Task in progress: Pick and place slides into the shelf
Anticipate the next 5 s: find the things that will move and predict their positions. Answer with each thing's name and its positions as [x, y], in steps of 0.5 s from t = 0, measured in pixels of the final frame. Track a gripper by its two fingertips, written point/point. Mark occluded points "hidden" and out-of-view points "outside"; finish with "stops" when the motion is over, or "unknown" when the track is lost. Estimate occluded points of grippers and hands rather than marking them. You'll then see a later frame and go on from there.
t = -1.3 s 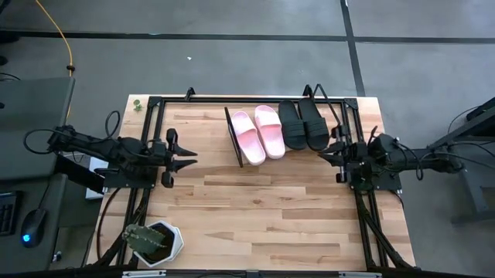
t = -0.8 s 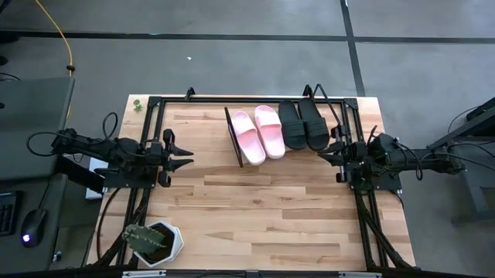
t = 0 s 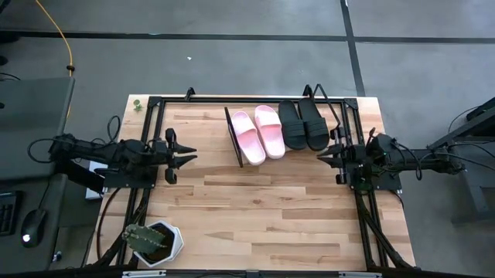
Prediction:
robot's right gripper: [315, 157]/[315, 156] [315, 155]/[315, 154] [316, 156]/[316, 155] [315, 155]/[315, 154] [311, 155]/[311, 154] [305, 158]/[305, 157] stops

